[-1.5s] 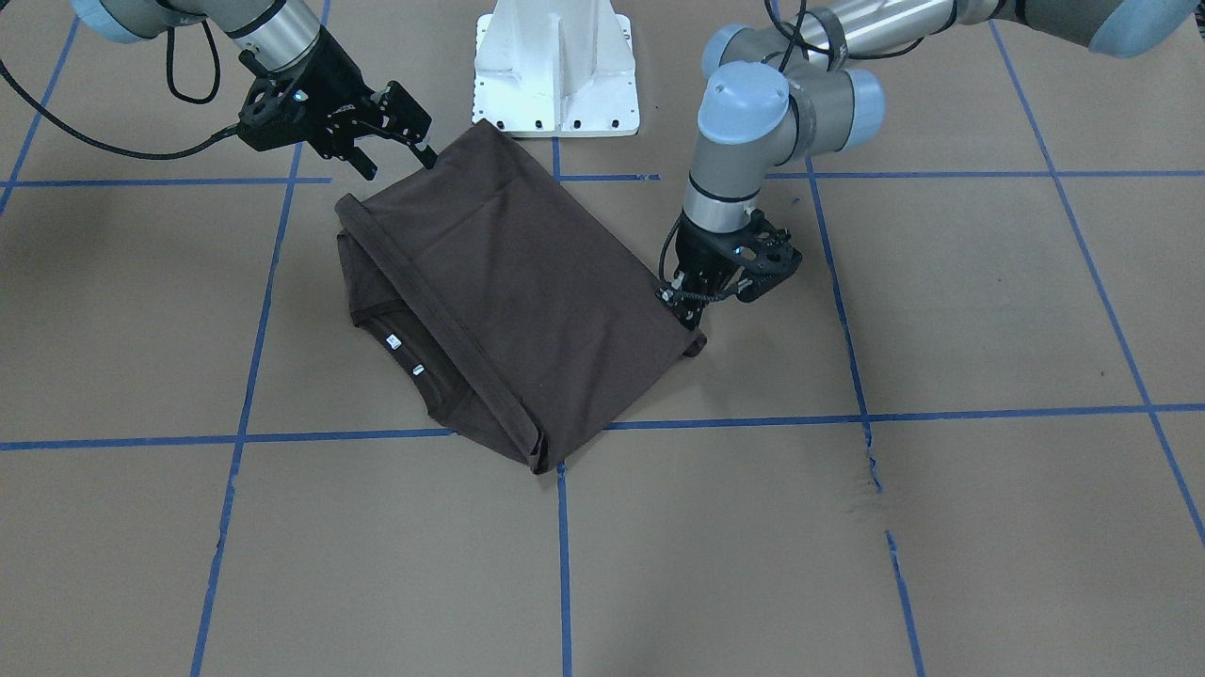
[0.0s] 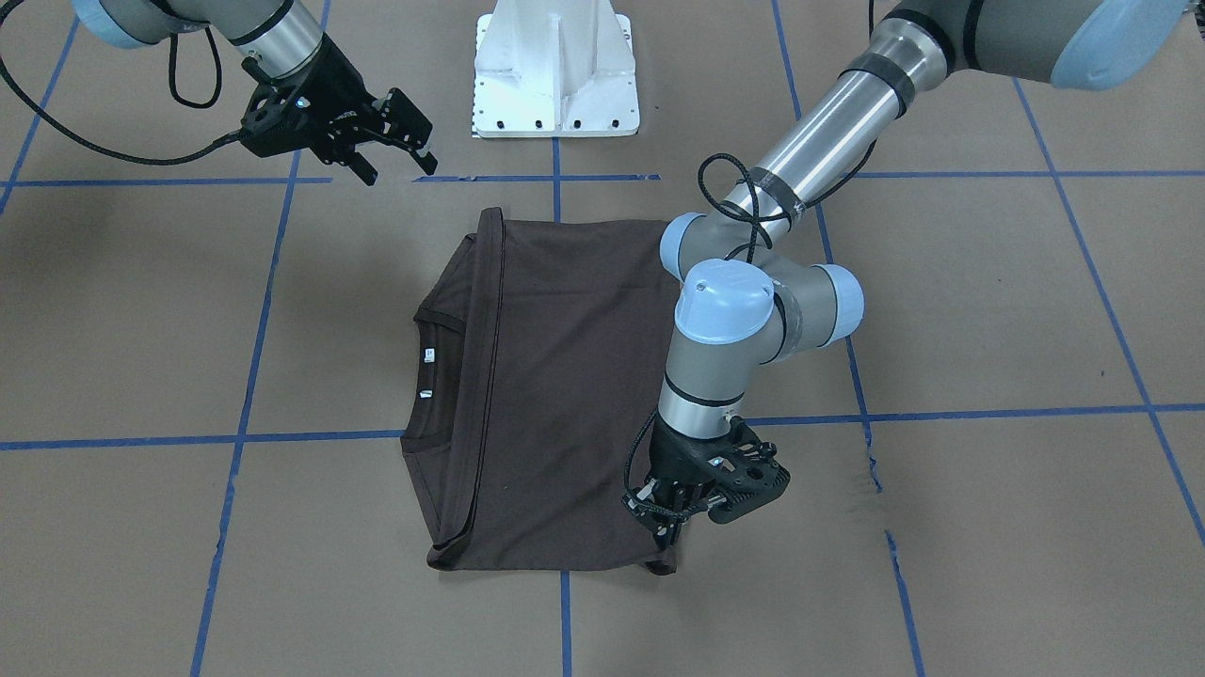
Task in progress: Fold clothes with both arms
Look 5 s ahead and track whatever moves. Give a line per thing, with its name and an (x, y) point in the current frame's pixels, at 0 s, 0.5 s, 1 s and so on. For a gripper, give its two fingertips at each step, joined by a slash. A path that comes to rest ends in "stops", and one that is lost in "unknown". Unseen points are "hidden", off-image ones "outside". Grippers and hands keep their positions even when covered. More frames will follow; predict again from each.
robot's left gripper: (666, 540)/(661, 542) (708, 540)/(652, 561) (738, 436)/(668, 452) (756, 358)/(683, 369) (756, 354)/(683, 364) (756, 355)/(684, 365) (755, 355)/(683, 365) (753, 355)/(681, 365) (750, 353)/(678, 363) (748, 352)/(676, 361) (729, 321)/(667, 332)
robot's right gripper: (432, 173)/(377, 183) (451, 196)/(395, 204) (476, 224)/(414, 228) (516, 230)/(454, 230) (525, 232)/(466, 227) (513, 232)/(453, 226) (501, 232)/(442, 225) (493, 234)/(434, 226) (467, 245)/(406, 236) (425, 242)/(361, 233) (458, 230)/(390, 228)

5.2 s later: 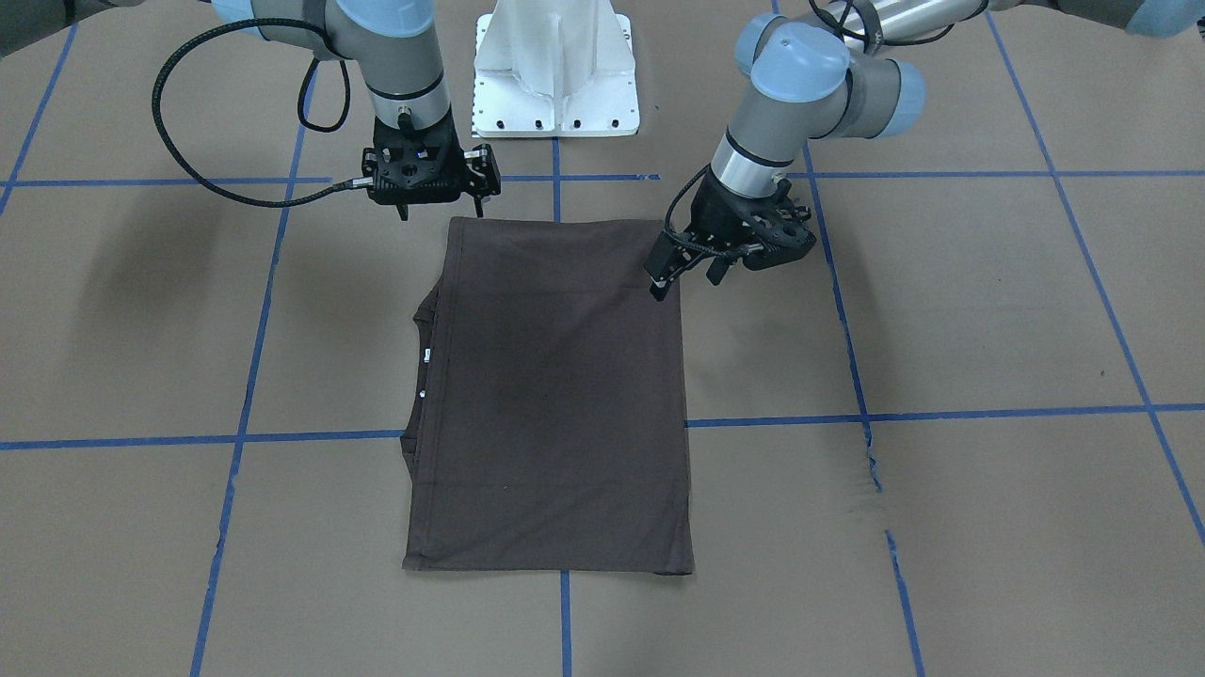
robot's left gripper: (710, 286)/(657, 300) (684, 237)/(640, 257) (684, 231)/(642, 251) (683, 231)/(642, 251) (680, 229)/(640, 248) (674, 233)/(644, 248) (657, 239)/(651, 242) (655, 229)/(653, 230) (660, 215)/(658, 216) stops
robot's right gripper: (476, 215)/(408, 218) (493, 203)/(425, 210) (491, 206)/(421, 212) (487, 208)/(417, 214) (486, 205)/(417, 212) (485, 205)/(416, 211) (483, 203)/(412, 210) (482, 201)/(412, 206) (503, 189)/(441, 178) (516, 215)/(467, 190) (507, 234)/(460, 207)

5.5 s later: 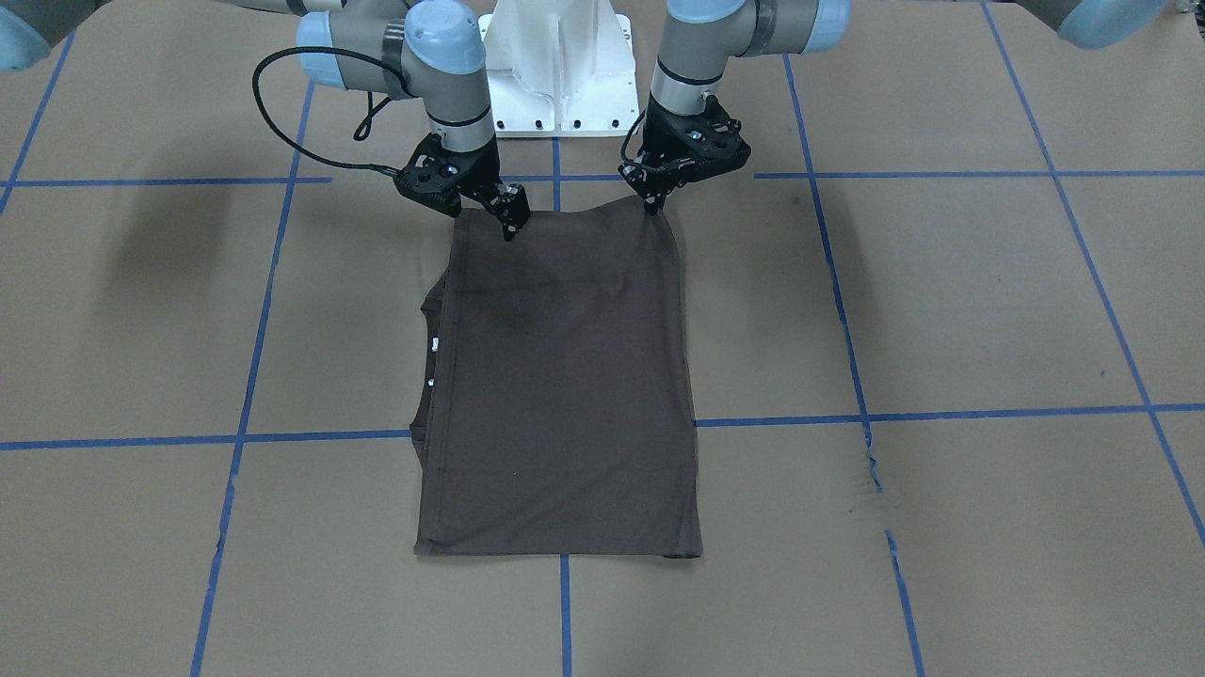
dark brown T-shirt: (559, 384) (559, 384) (559, 384) (559, 384) (559, 384) (559, 384) (559, 384) (561, 378) (564, 371) (574, 331) (582, 317)
robot's left gripper: (653, 214)/(651, 214) (653, 213)/(650, 214) (651, 213)/(649, 213) (651, 213)/(649, 213) (652, 213)/(649, 214) (652, 214)/(650, 215) (653, 215)/(651, 215) (652, 215)/(650, 215) (650, 204)/(649, 205) (634, 157)/(631, 157) (636, 127)/(634, 127)
robot's right gripper: (507, 239)/(457, 217) (503, 241)/(452, 220) (498, 249)/(447, 229) (498, 254)/(446, 235) (495, 254)/(453, 238) (495, 253)/(457, 239) (491, 252)/(468, 244) (483, 248)/(482, 247) (485, 235)/(484, 234) (470, 200)/(469, 200) (481, 192)/(480, 192)

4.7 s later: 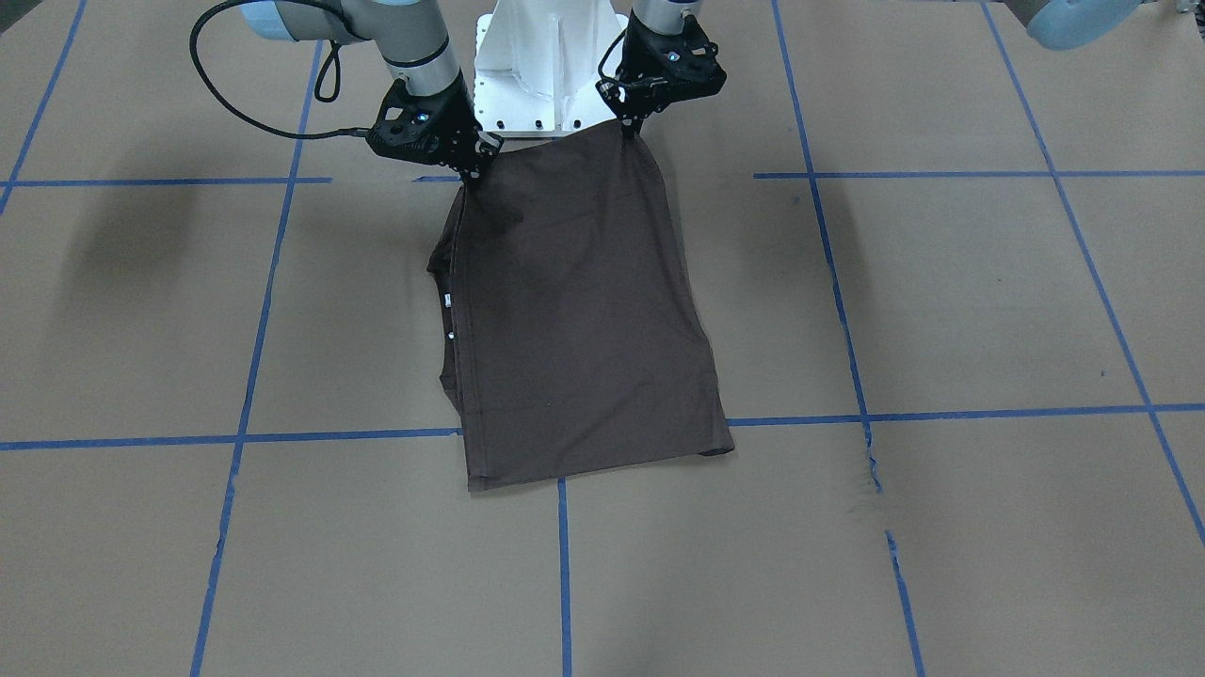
dark brown T-shirt: (578, 312) (585, 320) (591, 330) (591, 365) (591, 399) (592, 429) (593, 455) stops
robot's left gripper: (630, 138)/(628, 138) (646, 139)/(644, 139) (668, 208)/(666, 209) (694, 352)/(692, 353) (697, 411)/(695, 412) (748, 546)/(732, 553) (763, 562)/(693, 585) (858, 486)/(789, 492) (1177, 395)/(1082, 388) outside outside
robot's right gripper: (474, 188)/(473, 188) (481, 207)/(480, 207) (504, 274)/(502, 273) (503, 356)/(501, 355) (512, 397)/(511, 397) (453, 512)/(436, 502) (448, 541)/(387, 508) (321, 526)/(251, 503) outside outside outside

